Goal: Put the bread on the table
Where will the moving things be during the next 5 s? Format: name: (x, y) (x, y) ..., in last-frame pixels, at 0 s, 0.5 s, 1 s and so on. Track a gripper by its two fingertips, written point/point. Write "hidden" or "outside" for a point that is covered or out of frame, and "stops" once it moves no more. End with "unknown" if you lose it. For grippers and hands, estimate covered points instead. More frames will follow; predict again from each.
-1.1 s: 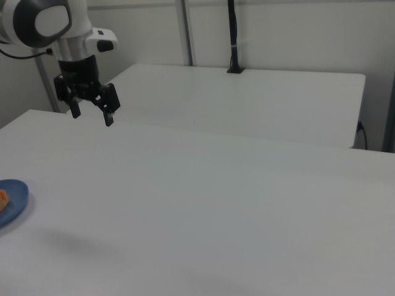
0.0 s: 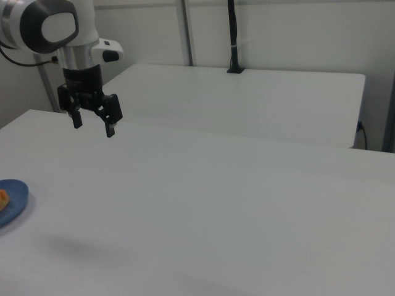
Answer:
orange bread loaf: (0, 201) (0, 201) (0, 201) (0, 201) (0, 201) (0, 201) (1, 201) (3, 199) (6, 197) (44, 170) (97, 137)
gripper: (111, 135)/(82, 128) (60, 131)/(30, 126) (14, 140)/outside (12, 163)/outside (7, 182)/outside (5, 193)/outside (3, 203)/outside outside (2, 207)/outside (31, 176)/(21, 175) (106, 137)/(95, 135)

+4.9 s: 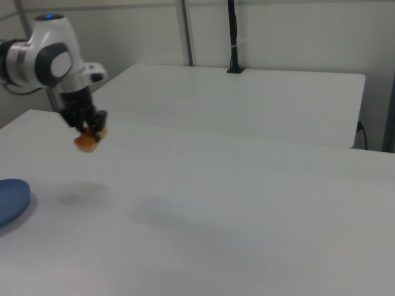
orange bread loaf: (91, 138) (147, 136) (197, 144) (236, 166) (275, 187) (279, 190) stops
gripper: (98, 141)/(87, 140) (148, 134)/(135, 134) (224, 146)/(211, 147) (274, 173)/(261, 174) (287, 190)/(274, 192) (292, 192)/(273, 194) (297, 181)/(267, 186) (291, 137)/(259, 140) (231, 125)/(202, 116) (134, 121)/(107, 110) (99, 127)/(71, 118)

